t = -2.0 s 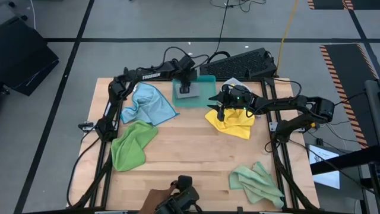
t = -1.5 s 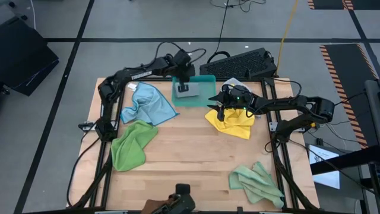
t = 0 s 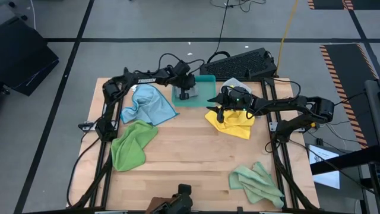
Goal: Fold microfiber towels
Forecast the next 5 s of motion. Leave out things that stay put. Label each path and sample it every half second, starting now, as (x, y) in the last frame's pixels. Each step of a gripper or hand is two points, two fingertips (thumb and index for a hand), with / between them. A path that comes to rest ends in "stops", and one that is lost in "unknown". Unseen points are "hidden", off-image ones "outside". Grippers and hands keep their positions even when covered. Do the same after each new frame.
human hand: (171, 202)/(172, 197) (164, 202)/(165, 198) (157, 203)/(159, 198) (155, 203)/(158, 198) (158, 203)/(160, 198) (161, 203)/(162, 199) outside outside outside outside outside
robot's left gripper: (192, 87)/(192, 88) (193, 86)/(193, 87) (182, 88)/(182, 88) (178, 89)/(178, 90) (190, 88)/(190, 88) (190, 90)/(190, 90) (183, 88)/(183, 88) (172, 95)/(172, 96) (175, 114)/(175, 114) (177, 124)/(177, 124) (177, 124)/(177, 125)
robot's right gripper: (206, 107)/(207, 101) (206, 107)/(207, 101) (206, 107)/(207, 102) (205, 108)/(206, 102) (205, 107)/(206, 102) (205, 108)/(206, 102) (206, 109)/(207, 103) (207, 115)/(209, 110) (218, 133)/(221, 128) (209, 128)/(213, 122) (208, 124)/(212, 119)

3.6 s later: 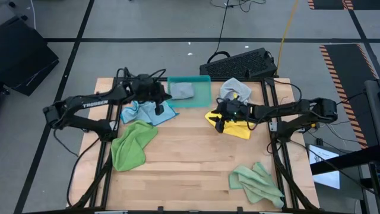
yellow microfiber towel: (232, 121) (232, 121) (232, 121) (232, 121) (232, 121) (232, 119) (230, 124) (227, 128) (226, 130) stops
robot's left gripper: (172, 98)/(172, 98) (176, 117)/(176, 117) (177, 125)/(177, 125) (177, 124)/(177, 125) (177, 126)/(177, 127) (177, 126)/(177, 127) (180, 128)/(180, 133) (193, 127)/(193, 135) (201, 130)/(201, 137) (202, 135)/(202, 135) (202, 132)/(202, 133)
robot's right gripper: (208, 118)/(211, 113) (218, 133)/(222, 128) (208, 126)/(212, 121) (208, 125)/(212, 120) (212, 123)/(216, 119) (212, 128)/(212, 127) (208, 132)/(208, 131) (207, 136)/(207, 136) (207, 137)/(207, 137) (207, 137)/(207, 136) (212, 148)/(214, 141)

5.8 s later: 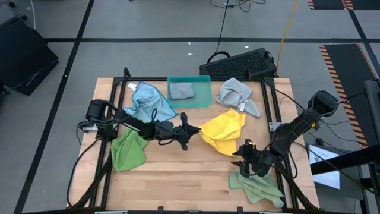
yellow microfiber towel: (225, 131) (225, 131) (224, 129) (220, 122) (215, 114) (210, 112) (200, 133) (191, 143) (186, 148) (180, 153) (178, 158)
robot's left gripper: (201, 130)/(201, 130) (201, 130)/(201, 130) (201, 129)/(201, 129) (199, 126)/(199, 126) (188, 101)/(188, 101) (185, 114)/(185, 115) (174, 135)/(174, 135) (164, 138)/(164, 138) (154, 158)/(154, 159) (144, 163)/(144, 164) (143, 161)/(143, 161)
robot's right gripper: (231, 162)/(233, 155) (234, 160)/(236, 153) (235, 155)/(236, 152) (233, 151)/(233, 151) (240, 103)/(240, 103) (231, 106)/(231, 106) (220, 144)/(220, 144) (213, 162)/(213, 162) (199, 176)/(199, 176) (197, 180)/(197, 176) (196, 160)/(196, 153)

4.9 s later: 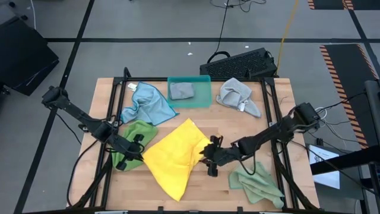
yellow microfiber towel: (178, 158) (178, 158) (178, 158) (178, 158) (178, 158) (180, 160) (183, 156) (187, 151) (191, 146) (193, 147) (195, 147)
robot's left gripper: (143, 161)/(143, 161) (143, 161)/(143, 161) (144, 160)/(144, 161) (144, 161)/(144, 161) (145, 160)/(145, 161) (145, 160)/(145, 161) (146, 161)/(146, 161) (148, 162)/(148, 162) (154, 157)/(154, 158) (162, 160)/(162, 161) (164, 158)/(164, 159)
robot's right gripper: (198, 160)/(199, 153) (190, 151)/(191, 143) (189, 156)/(190, 152) (205, 157)/(205, 155) (188, 149)/(189, 148) (210, 159)/(210, 158) (214, 159)/(214, 159) (213, 145)/(213, 145) (214, 128)/(214, 128) (204, 164)/(204, 160) (195, 191)/(194, 185)

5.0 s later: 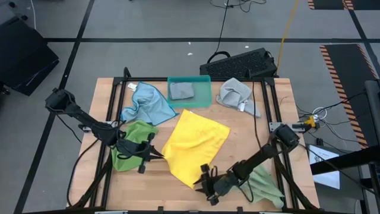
yellow microfiber towel: (195, 147) (195, 147) (195, 147) (195, 147) (188, 159) (188, 153) (189, 149) (188, 147) (188, 145) (188, 143) (187, 142)
robot's left gripper: (164, 158)/(164, 159) (165, 158)/(165, 159) (165, 158)/(165, 159) (164, 160)/(164, 161) (156, 177)/(155, 177) (161, 165)/(161, 165) (165, 143)/(165, 143) (165, 129)/(166, 130) (167, 128)/(167, 129) (167, 125)/(168, 125) (165, 115)/(168, 121)
robot's right gripper: (195, 191)/(194, 185) (193, 194)/(192, 186) (194, 189)/(193, 185) (195, 187)/(195, 187) (205, 193)/(205, 193) (212, 159)/(212, 159) (213, 140)/(213, 140) (213, 135)/(213, 135) (213, 134)/(213, 134) (213, 133)/(214, 131) (212, 133)/(215, 128)

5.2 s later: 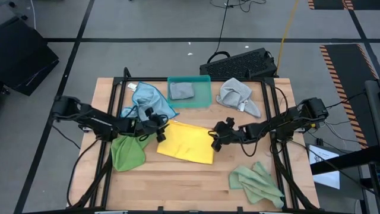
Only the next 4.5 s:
robot's left gripper: (167, 118)/(169, 125) (168, 123)/(168, 124) (170, 119)/(170, 119) (173, 120)/(173, 120) (179, 136)/(179, 137) (198, 159)/(198, 164) (210, 161)/(209, 170) (210, 154)/(210, 163) (209, 157)/(209, 157) (206, 164)/(206, 164)
robot's right gripper: (209, 133)/(212, 129) (206, 134)/(206, 133) (210, 131)/(210, 131) (212, 129)/(212, 129) (211, 143)/(211, 143) (216, 159)/(216, 159) (224, 166)/(224, 165) (224, 166)/(224, 165) (221, 159)/(221, 159) (210, 166)/(210, 161)

